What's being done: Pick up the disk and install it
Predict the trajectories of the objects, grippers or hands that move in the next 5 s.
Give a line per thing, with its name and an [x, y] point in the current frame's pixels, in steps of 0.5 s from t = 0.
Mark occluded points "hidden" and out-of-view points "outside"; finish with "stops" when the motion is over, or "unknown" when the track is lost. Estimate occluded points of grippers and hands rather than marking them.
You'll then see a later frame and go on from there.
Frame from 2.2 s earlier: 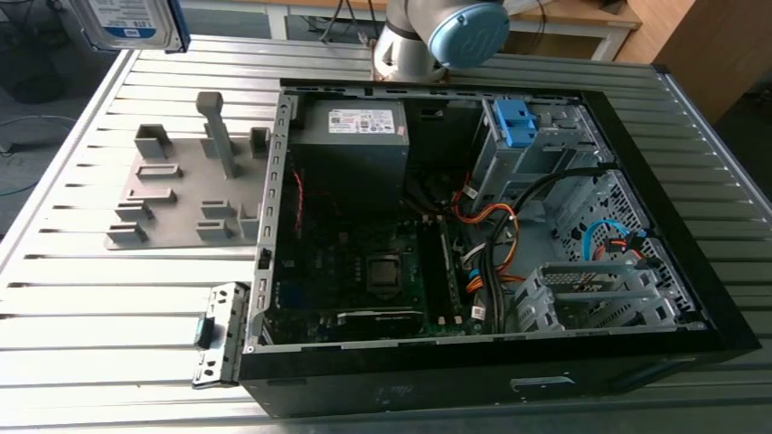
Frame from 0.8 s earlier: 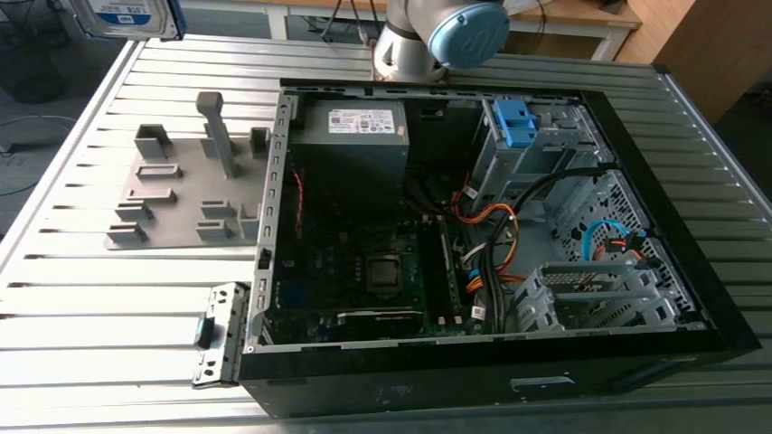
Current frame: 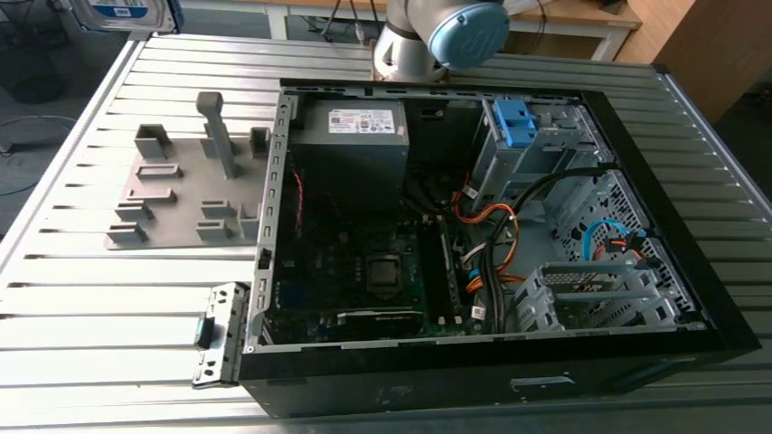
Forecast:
hard drive in blue caddy: [119, 5] [119, 4] [119, 3] [120, 2] [123, 2] [127, 2] [131, 2] [135, 2] [139, 2] [144, 2] [148, 2]

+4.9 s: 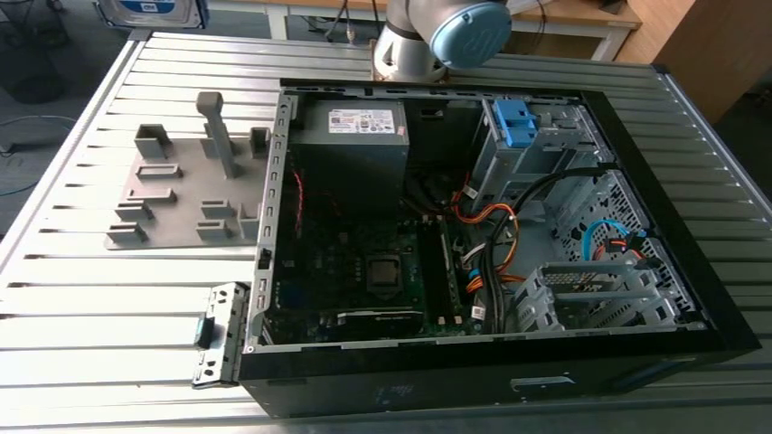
hard drive in blue caddy: [147, 2] [152, 2] [158, 2] [162, 2] [167, 2] [173, 2] [179, 2] [186, 2] [192, 2] [199, 2] [203, 3]

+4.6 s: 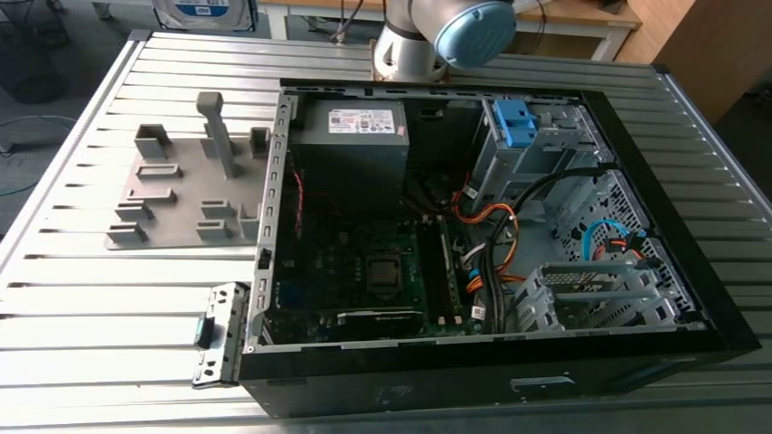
hard drive in blue caddy: [200, 2] [204, 3] [208, 3] [212, 3] [216, 4] [220, 4] [224, 4] [228, 4] [232, 4] [235, 4] [239, 4]

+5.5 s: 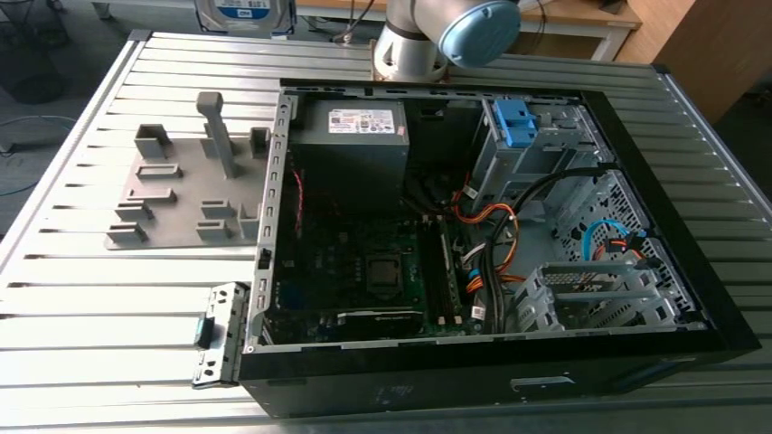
hard drive in blue caddy: [242, 4] [247, 4] [251, 4] [256, 4] [260, 4] [265, 4] [269, 5] [274, 5] [280, 5] [285, 5] [291, 5]

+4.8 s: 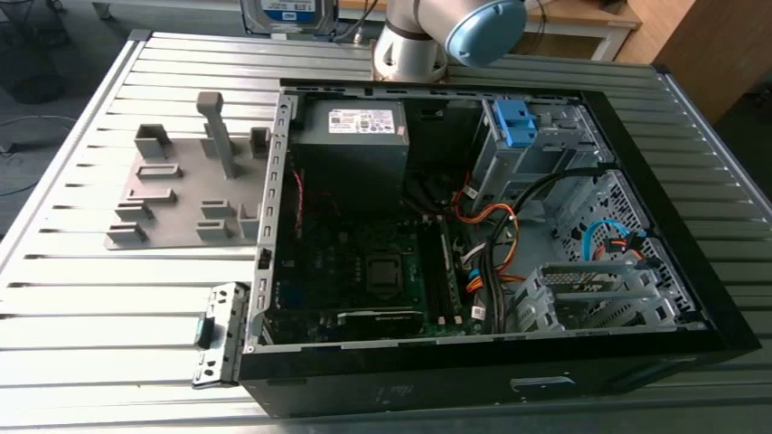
hard drive in blue caddy: [288, 5] [295, 5] [302, 5] [309, 6] [316, 6] [323, 6] [329, 6] [335, 6] [342, 6] [349, 6] [355, 6]

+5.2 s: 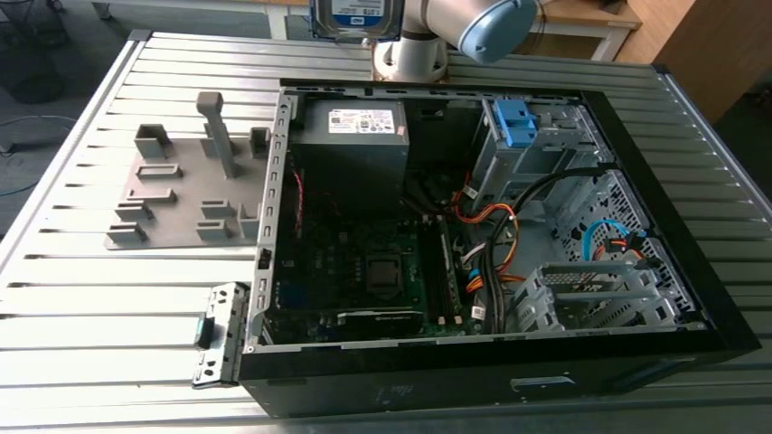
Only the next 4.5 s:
hard drive in blue caddy: [357, 6] [363, 6] [368, 6] [374, 6] [380, 6] [385, 6] [390, 6] [396, 7] [402, 7] [409, 7]

